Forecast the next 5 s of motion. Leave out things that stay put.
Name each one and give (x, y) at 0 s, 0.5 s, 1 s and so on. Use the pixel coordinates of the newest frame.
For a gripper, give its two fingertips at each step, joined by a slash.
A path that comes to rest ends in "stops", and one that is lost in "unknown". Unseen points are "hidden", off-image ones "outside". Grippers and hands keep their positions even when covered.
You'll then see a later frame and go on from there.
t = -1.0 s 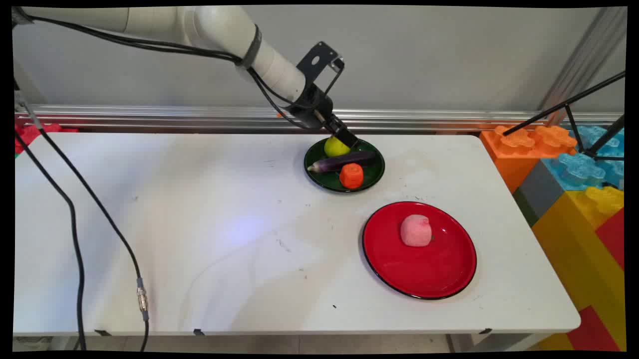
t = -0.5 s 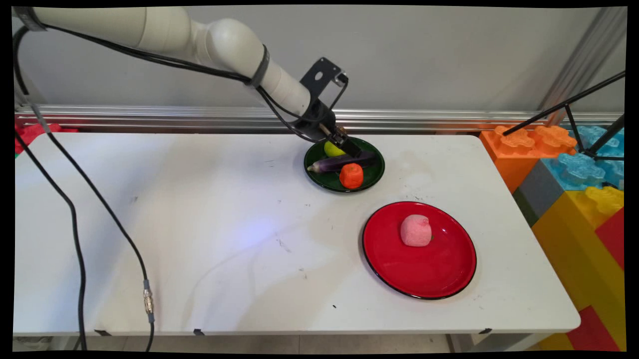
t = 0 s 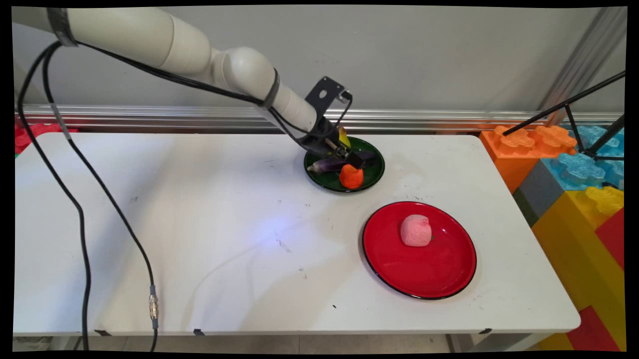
orange tangerine: (351, 177) (351, 176) (351, 176) (357, 174) (358, 165) (359, 155) (352, 168) (338, 192) (317, 218) (306, 232) (305, 236)
black robot gripper: (361, 167)/(361, 158) (363, 175)/(361, 166) (364, 178)/(361, 169) (366, 176)/(363, 169) (368, 166)/(364, 160) (369, 156)/(365, 151) (361, 172)/(359, 163) (346, 199)/(345, 185) (323, 225)/(323, 209) (312, 239)/(313, 222) (311, 244)/(313, 225)

